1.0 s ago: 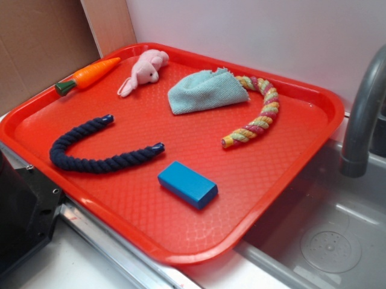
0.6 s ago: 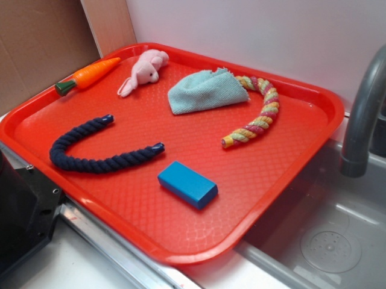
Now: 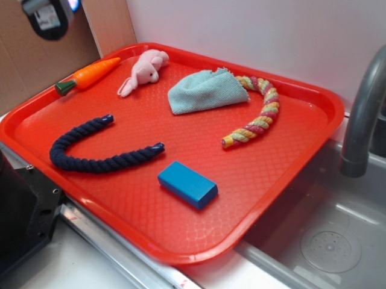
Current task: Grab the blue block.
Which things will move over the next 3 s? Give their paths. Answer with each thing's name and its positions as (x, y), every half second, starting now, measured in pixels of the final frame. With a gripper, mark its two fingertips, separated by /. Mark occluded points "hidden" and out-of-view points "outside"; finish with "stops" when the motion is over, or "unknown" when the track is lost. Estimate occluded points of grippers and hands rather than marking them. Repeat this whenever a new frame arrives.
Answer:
blue block: (188, 185) (188, 185) (188, 185) (188, 185) (188, 185) (178, 170) (159, 101)
robot's right gripper: (83, 14)/(75, 32) (145, 56)/(108, 89) (184, 102)/(149, 143) (204, 152)/(170, 190) (205, 176)/(175, 209) (200, 170)/(178, 197) (163, 94)/(162, 119)

